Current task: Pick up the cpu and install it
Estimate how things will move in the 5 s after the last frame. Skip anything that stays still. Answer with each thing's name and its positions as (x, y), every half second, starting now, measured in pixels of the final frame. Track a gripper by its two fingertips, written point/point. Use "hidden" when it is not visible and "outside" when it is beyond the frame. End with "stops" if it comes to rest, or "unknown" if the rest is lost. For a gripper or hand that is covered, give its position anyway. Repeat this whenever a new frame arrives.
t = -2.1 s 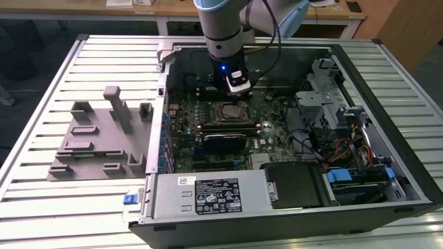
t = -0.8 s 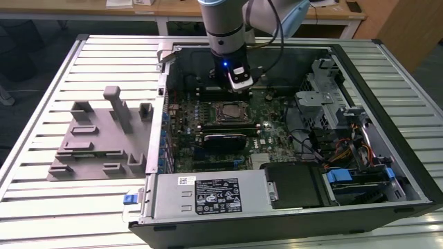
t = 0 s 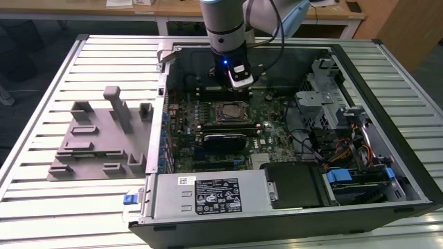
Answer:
gripper: (236, 98)/(236, 98) (236, 98)/(235, 98) (234, 99)/(234, 99) (233, 100)/(233, 100) (233, 102)/(233, 102) (233, 103)/(233, 103) (233, 105)/(232, 105) (232, 107)/(232, 107) (232, 109)/(232, 109) (230, 109)/(230, 109) (228, 110)/(228, 110)

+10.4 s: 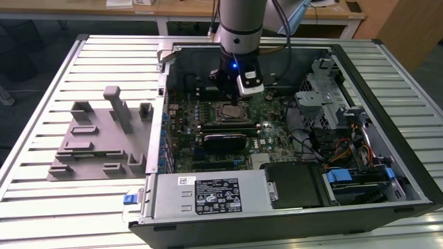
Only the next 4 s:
gripper: (234, 106)/(233, 106) (234, 107)/(234, 107) (234, 109)/(234, 109) (234, 110)/(234, 110) (234, 112)/(234, 112) (235, 114)/(234, 114) stops

